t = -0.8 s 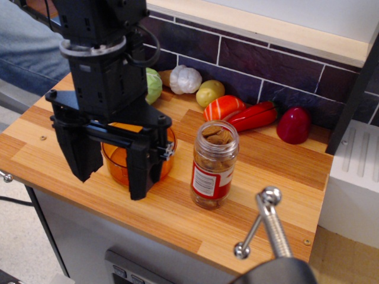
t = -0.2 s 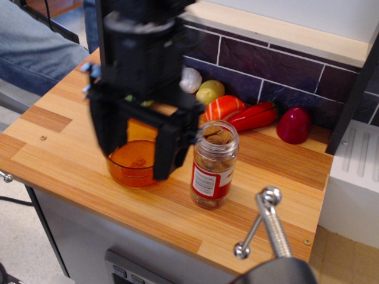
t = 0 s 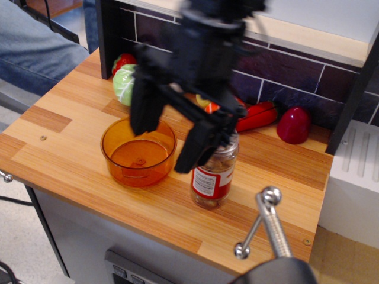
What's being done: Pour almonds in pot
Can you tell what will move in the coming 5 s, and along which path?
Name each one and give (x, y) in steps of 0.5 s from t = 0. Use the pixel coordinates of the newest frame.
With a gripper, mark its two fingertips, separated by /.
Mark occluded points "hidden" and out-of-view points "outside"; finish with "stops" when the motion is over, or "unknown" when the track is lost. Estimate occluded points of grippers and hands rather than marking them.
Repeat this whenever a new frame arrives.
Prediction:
clear almond jar with red label: (214, 166) (214, 166) (213, 166) (212, 166) (211, 167) (200, 163) (200, 166) (210, 158) (206, 143) (202, 133) (192, 123)
brown almonds: (216, 141) (216, 141) (216, 141) (215, 142) (214, 142) (202, 138) (198, 136) (192, 130) (174, 123) (163, 125) (152, 127)
black robot gripper: (141, 133)/(185, 170) (205, 124)/(228, 167) (240, 124)/(248, 170) (231, 138)/(233, 180) (223, 151)/(218, 190) (204, 146)/(200, 182) (201, 147)/(199, 180) (209, 142)/(208, 170) (209, 129)/(208, 150) (207, 121)/(206, 139) (196, 113)/(197, 130)

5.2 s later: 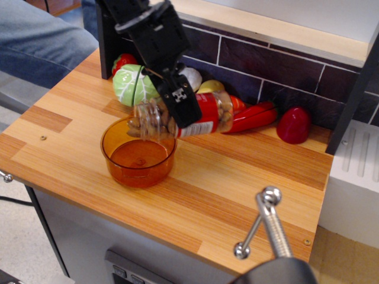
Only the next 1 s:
clear almond jar with red label: (184, 116) (183, 99) (186, 90)
brown almonds: (144, 124) (140, 137) (136, 160)
black robot gripper: (189, 108)/(190, 124) (190, 94)/(194, 109) (195, 86)/(200, 100)

